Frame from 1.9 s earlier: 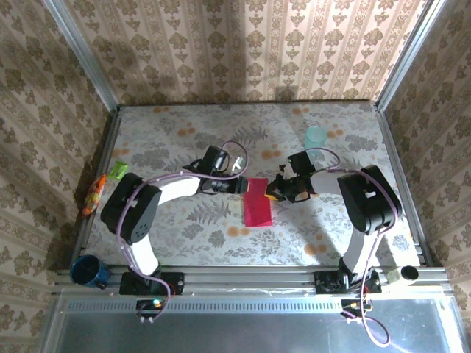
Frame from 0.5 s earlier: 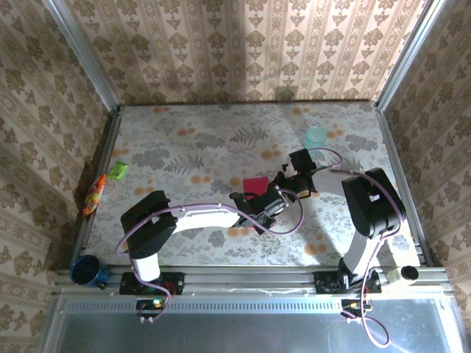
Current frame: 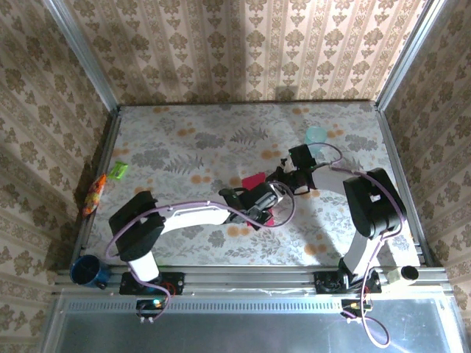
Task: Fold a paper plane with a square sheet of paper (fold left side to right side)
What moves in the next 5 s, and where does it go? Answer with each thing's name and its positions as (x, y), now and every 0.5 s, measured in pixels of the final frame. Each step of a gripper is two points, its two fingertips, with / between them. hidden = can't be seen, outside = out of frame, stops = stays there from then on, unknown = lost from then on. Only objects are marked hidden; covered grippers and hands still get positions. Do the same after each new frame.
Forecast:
red paper sheet: (258, 200) (256, 200) (258, 200) (256, 199) (253, 201) (250, 203) (248, 204) stops
robot's left gripper: (262, 213)/(262, 213) (255, 210)/(255, 210) (258, 207)/(258, 207) (257, 209)/(257, 209) (253, 209)/(253, 209) (247, 211)/(247, 211) (246, 211)/(246, 211) (242, 211)/(242, 211) (240, 211)/(240, 211) stops
robot's right gripper: (265, 187)/(267, 189) (283, 170)/(286, 172) (271, 211)/(272, 211) (267, 217)/(267, 217) (266, 217)/(266, 217) (265, 217)/(266, 217) (264, 217)/(264, 217) (261, 218)/(262, 218) stops

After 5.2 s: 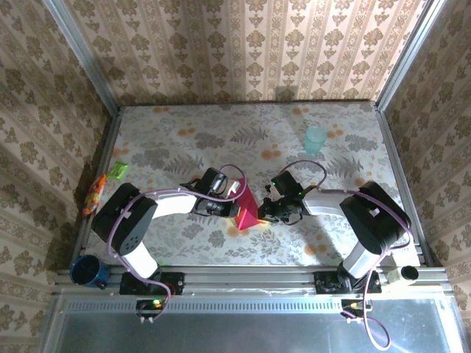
robot's left gripper: (238, 212)/(238, 212) (238, 213)/(238, 213) (238, 213)/(238, 213) (238, 213)/(238, 213) (239, 212)/(239, 212) (230, 203)/(238, 205) (228, 195)/(233, 196) (234, 210)/(234, 210) (242, 215)/(242, 215) (246, 222)/(246, 222) (244, 224)/(244, 224)
robot's right gripper: (259, 218)/(260, 218) (258, 218)/(259, 218) (243, 206)/(244, 207) (242, 209)/(243, 209) (245, 212)/(246, 212) stops

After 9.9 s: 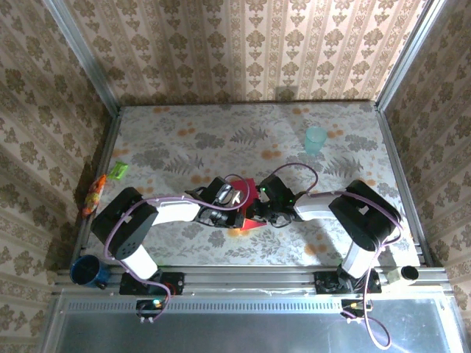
robot's left gripper: (242, 225)/(242, 225) (242, 225)/(242, 225) (243, 225)/(243, 225) (242, 224)/(242, 224) (241, 224)/(241, 224) (244, 216)/(244, 216) (248, 216)/(248, 216) (247, 221)/(247, 221) (241, 226)/(241, 226) (231, 211)/(237, 211) (237, 200)/(244, 200)
robot's right gripper: (247, 216)/(247, 216) (252, 211)/(252, 211) (259, 202)/(260, 202) (267, 193)/(268, 193) (254, 202)/(254, 202) (256, 204)/(256, 204) (256, 204)/(256, 204) (257, 204)/(257, 204) (258, 204)/(258, 204) (258, 198)/(262, 199) (264, 193)/(279, 198)

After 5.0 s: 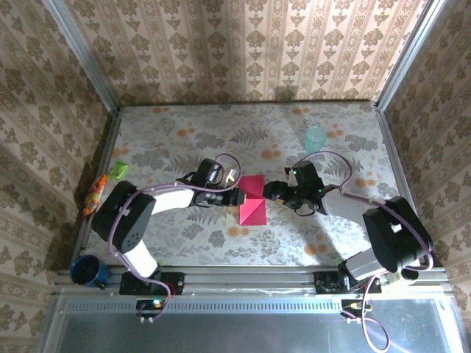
red paper sheet: (252, 201) (250, 200) (249, 200) (246, 202) (248, 200) (257, 173) (255, 156) (249, 152) (249, 152) (248, 154) (245, 163)
robot's left gripper: (237, 200)/(245, 200) (243, 197)/(243, 197) (240, 196)/(240, 196) (237, 200)/(240, 200) (230, 195)/(238, 195) (198, 171)/(215, 174) (214, 163)/(223, 167) (239, 162)/(243, 167) (241, 165)/(242, 167) (242, 169)/(242, 169) (242, 170)/(242, 170)
robot's right gripper: (264, 193)/(279, 198) (263, 194)/(276, 199) (250, 193)/(259, 196) (248, 196)/(255, 199) (253, 197)/(253, 198) (267, 165)/(268, 165) (263, 149)/(263, 149) (259, 148)/(259, 148) (260, 150)/(260, 150) (261, 151)/(263, 152) (291, 164)/(303, 168)

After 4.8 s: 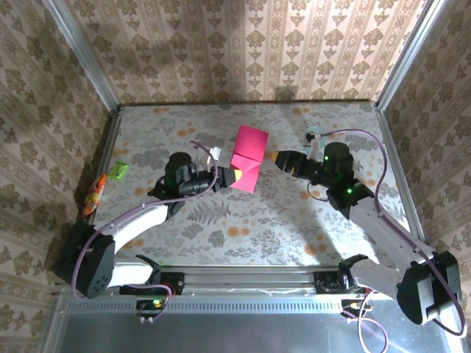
red paper sheet: (248, 158) (241, 169) (232, 191) (236, 195) (238, 195) (238, 195) (238, 195) (238, 196) stops
robot's left gripper: (241, 173)/(241, 173) (230, 181)/(230, 181) (225, 198)/(225, 198) (237, 205)/(242, 208) (241, 198)/(260, 203) (212, 185)/(229, 183) (202, 186)/(217, 182) (204, 195)/(217, 192) (214, 202)/(223, 199) (224, 203)/(232, 201) (227, 205)/(232, 203)
robot's right gripper: (274, 154)/(282, 156) (307, 173)/(322, 180) (315, 174)/(330, 182) (313, 177)/(327, 186) (308, 182)/(321, 191) (281, 192)/(289, 196) (248, 193)/(249, 193) (248, 197)/(249, 197) stops

